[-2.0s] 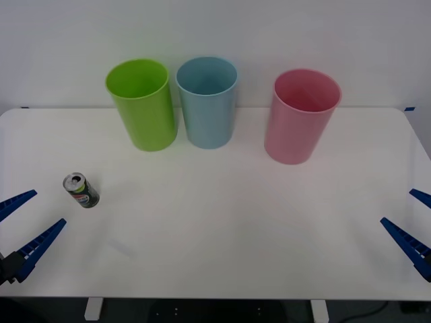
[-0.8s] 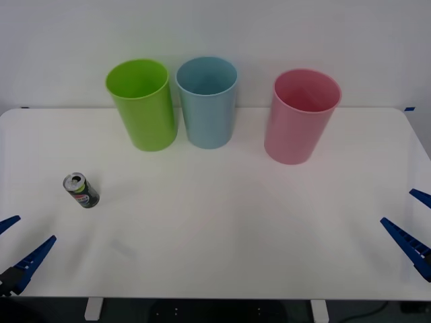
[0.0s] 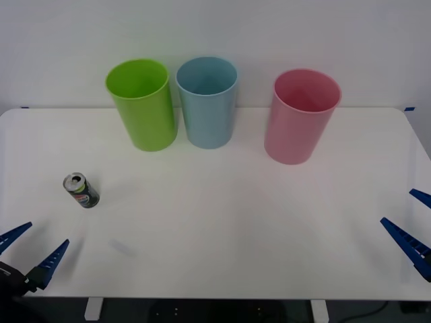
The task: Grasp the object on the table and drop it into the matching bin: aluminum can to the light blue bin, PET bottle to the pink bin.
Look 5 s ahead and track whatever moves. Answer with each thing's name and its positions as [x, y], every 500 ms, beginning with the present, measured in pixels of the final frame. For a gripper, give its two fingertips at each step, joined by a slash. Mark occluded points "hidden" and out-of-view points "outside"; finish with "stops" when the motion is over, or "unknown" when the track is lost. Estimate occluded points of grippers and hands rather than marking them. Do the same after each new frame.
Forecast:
black soda can: [82, 190] [82, 190] [82, 190] [82, 190] [82, 190] [82, 190] [82, 190] [81, 190] [80, 189] [76, 186] [70, 176]
robot's left gripper: [64, 241]/[30, 225] [76, 230]/[41, 218] [84, 217]/[49, 209] [90, 206]/[56, 200] [97, 196]/[64, 190] [105, 188]/[72, 182] [105, 187]/[73, 181] [93, 185]/[84, 184] [89, 186]/[87, 185] [86, 180]/[83, 180] [81, 170]/[79, 169]

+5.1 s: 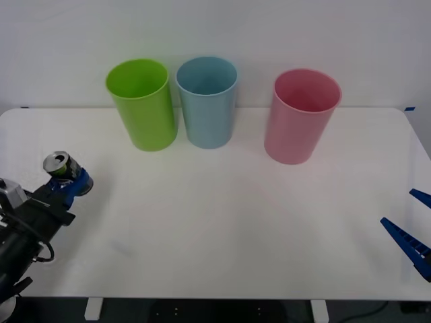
black soda can: [68, 174] [72, 148] [106, 109] [141, 72] [160, 51] [180, 40] [200, 28] [208, 24] [209, 71] hidden hidden
robot's left gripper: [79, 165]/[77, 164] [85, 140]/[83, 139] [122, 99]/[120, 98] [155, 65]/[152, 64] [169, 46]/[166, 45] [192, 36]/[190, 35] [207, 25]/[205, 25] [216, 23]/[213, 23] [227, 25]/[203, 20] [232, 29]/[195, 24] [216, 37]/[182, 33]

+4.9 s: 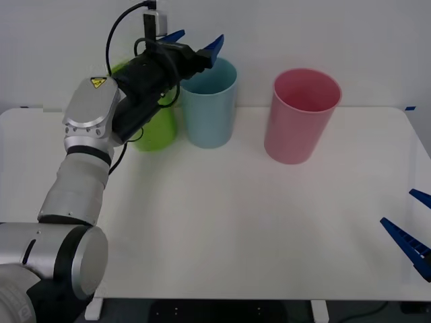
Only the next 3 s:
robot's left gripper: [218, 36]/[183, 31] [202, 49]/[168, 44] [183, 75]/[153, 63] [158, 104]/[132, 82] [114, 131]/[88, 107] [70, 166]/[44, 136] [42, 188]/[17, 160]

